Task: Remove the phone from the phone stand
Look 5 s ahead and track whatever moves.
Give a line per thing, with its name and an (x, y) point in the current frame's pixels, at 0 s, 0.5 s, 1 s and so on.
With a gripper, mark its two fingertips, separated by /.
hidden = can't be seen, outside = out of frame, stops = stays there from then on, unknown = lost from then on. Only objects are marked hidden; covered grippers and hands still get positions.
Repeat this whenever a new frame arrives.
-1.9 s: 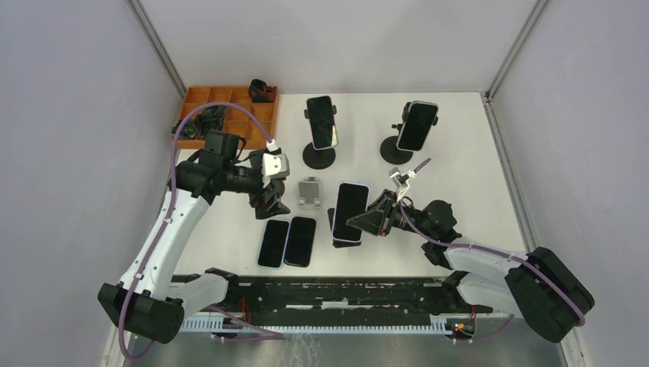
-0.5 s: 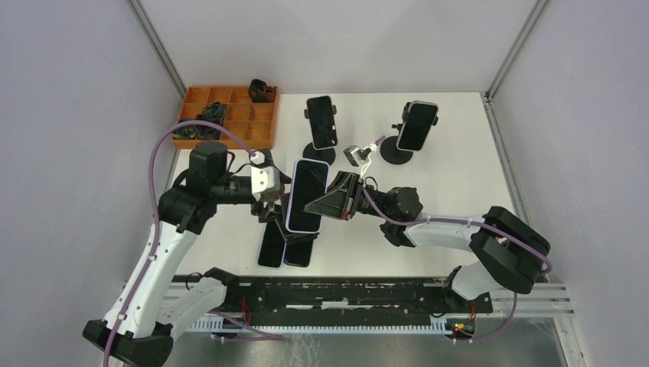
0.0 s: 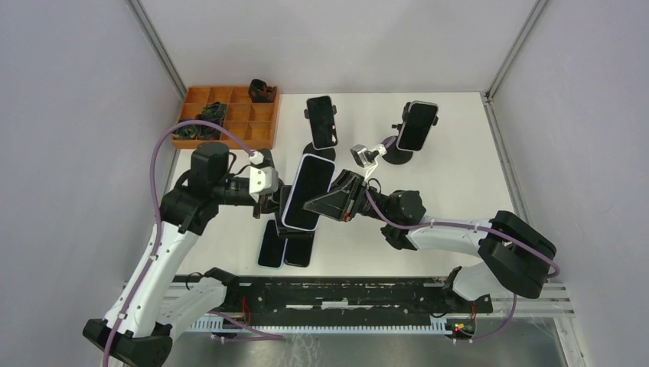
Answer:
phone in lavender case: (308, 193) (320, 196) (328, 205) (336, 216) (335, 233) (331, 239) (332, 238) (323, 240) (317, 241) stops
robot's left gripper: (300, 198)/(300, 203) (299, 197)/(298, 201) (297, 196)/(296, 200) (294, 189)/(295, 194) stops
robot's right gripper: (303, 205)/(301, 203) (305, 208)/(302, 204) (320, 207)/(319, 205) (333, 212)/(332, 211) (331, 247)/(333, 247) (315, 235)/(328, 234) (330, 226)/(352, 222) (315, 236)/(333, 229) (326, 230)/(344, 224) (315, 232)/(318, 230) (322, 236)/(325, 234)

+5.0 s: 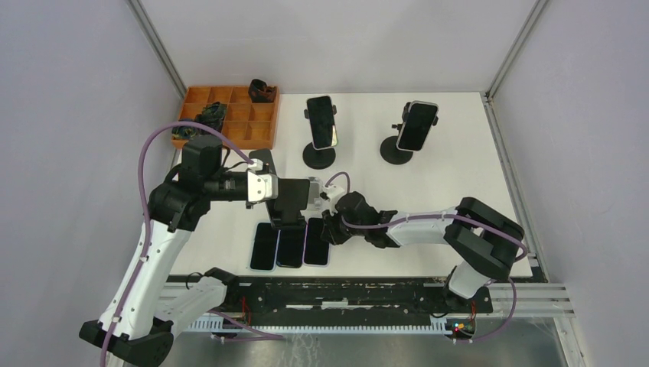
black folding phone stand: (289, 203) (289, 203) (289, 203) (289, 205) (288, 211) (307, 210) (342, 202) (374, 195) (356, 195) (338, 195) (335, 195)
robot's left gripper: (293, 186)/(293, 190) (293, 186)/(293, 190) (293, 185)/(293, 190) (294, 186)/(294, 190) (293, 193)/(293, 198) (292, 174)/(290, 211) (273, 141)/(284, 174) (260, 153)/(277, 181) (262, 161)/(278, 189) (268, 165)/(281, 195) (271, 165)/(283, 197)
robot's right gripper: (323, 236)/(325, 234) (324, 223)/(341, 213) (313, 220)/(330, 210) (314, 204)/(318, 188) (294, 215)/(293, 208) (316, 197)/(316, 197) (367, 191)/(367, 191) (373, 194)/(373, 194) (349, 199)/(349, 199) (337, 196)/(337, 194) (343, 190)/(349, 173)

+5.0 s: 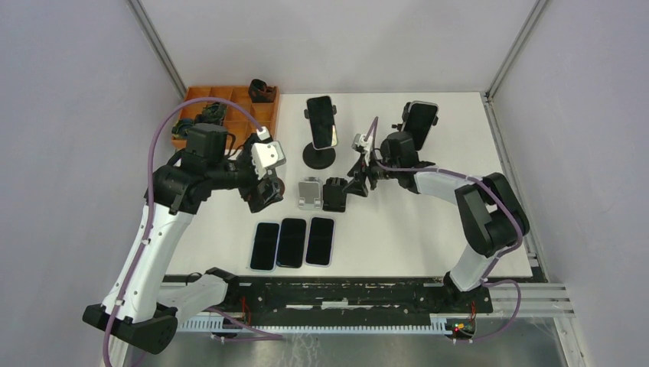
phone in clear case: (321, 123) (321, 123) (321, 124) (321, 125) (321, 126) (321, 126) (316, 118) (319, 108) (335, 123) (338, 162) (320, 183)
black round-base clamp stand: (319, 139) (319, 139) (320, 140) (320, 141) (320, 142) (320, 142) (314, 136) (314, 126) (321, 144) (318, 184) (297, 207)
robot's left gripper: (271, 165)/(283, 197) (273, 150)/(288, 179) (270, 156)/(286, 185) (275, 174)/(286, 203) (277, 178)/(286, 207) (278, 188)/(285, 217) (277, 191)/(283, 220) (270, 162)/(287, 189) (281, 156)/(295, 187) (296, 168)/(302, 202) (304, 175)/(306, 207)
robot's right gripper: (343, 190)/(348, 175) (338, 149)/(352, 129) (319, 105)/(334, 92) (312, 106)/(323, 95) (313, 108)/(317, 103) (314, 110)/(315, 109) (310, 98)/(311, 97) (317, 77)/(319, 76) (341, 104)/(341, 104) (346, 129)/(345, 128) (322, 152)/(321, 150)

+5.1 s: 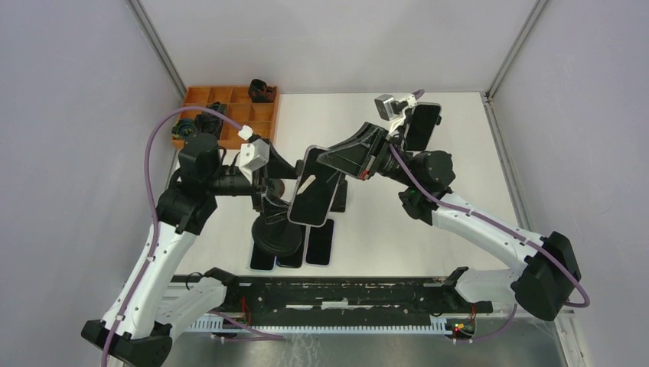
phone in clear case: (315, 187) (304, 195) (297, 202) (297, 210) (296, 219) (295, 221) (295, 223) (293, 227) (291, 233) stops
black round-base clamp stand: (292, 212) (286, 210) (281, 210) (278, 216) (274, 222) (274, 224) (273, 226) (273, 229) stops
robot's left gripper: (305, 177)/(306, 210) (302, 200)/(302, 208) (301, 199)/(301, 207) (298, 208)/(298, 216) (296, 214)/(294, 222) (294, 218)/(293, 226) (295, 219)/(294, 227) (295, 221)/(294, 229) (294, 228)/(292, 236) stops
robot's right gripper: (317, 154)/(316, 153) (299, 171)/(298, 169) (298, 175)/(297, 173) (303, 183)/(299, 170) (326, 195)/(324, 169) (326, 197)/(333, 174) (323, 210)/(324, 189) (307, 221)/(304, 206) (304, 220)/(301, 208) (304, 218)/(301, 206) (300, 216)/(300, 215)

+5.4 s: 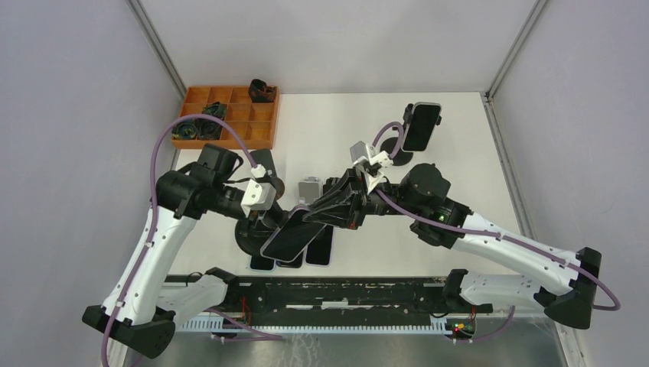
phone in clear case: (294, 234) (305, 228) (314, 224) (331, 199) (347, 173) (357, 223) (359, 238) stops
robot's left gripper: (293, 226)/(291, 234) (294, 224)/(292, 232) (293, 229)/(291, 237) (287, 234)/(285, 242) (282, 238)/(280, 246) (283, 227)/(282, 236) (283, 227)/(282, 235) (284, 224)/(283, 232) (286, 220)/(284, 228) stops
robot's right gripper: (304, 209)/(304, 207) (315, 203)/(315, 201) (329, 198)/(329, 196) (343, 182)/(344, 180) (370, 144)/(371, 141) (360, 212)/(361, 211) (355, 215)/(356, 215) (360, 214)/(367, 210) (359, 207)/(381, 197) (356, 234)/(375, 229) (345, 205)/(362, 197)

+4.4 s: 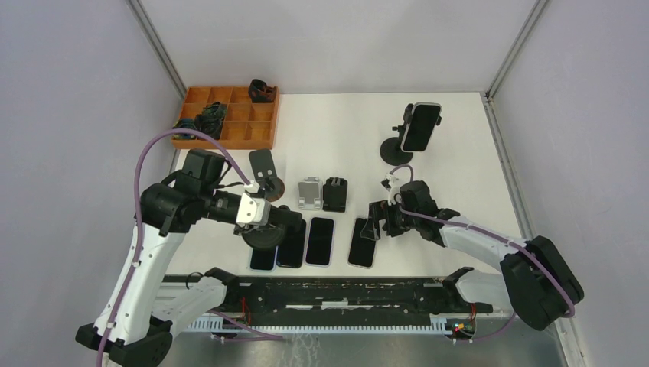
black round-base clamp stand: (271, 228) (271, 228) (272, 226) (286, 219) (303, 211) (318, 194) (321, 146) (316, 140) stops
robot's left gripper: (286, 219)/(285, 228) (286, 219)/(285, 228) (287, 218)/(285, 226) (284, 216)/(282, 224) (281, 215)/(280, 224) (286, 172)/(290, 210) (280, 167)/(288, 204) (277, 182)/(284, 218) (277, 187)/(284, 222) stops
robot's right gripper: (362, 234)/(382, 228) (351, 223)/(369, 218) (316, 200)/(319, 179) (283, 225)/(284, 207) (280, 220)/(282, 212) (313, 157)/(316, 153) (309, 104)/(313, 102) (307, 113)/(311, 111) (305, 107)/(317, 101) (340, 78)/(361, 70) (423, 110)/(450, 109)

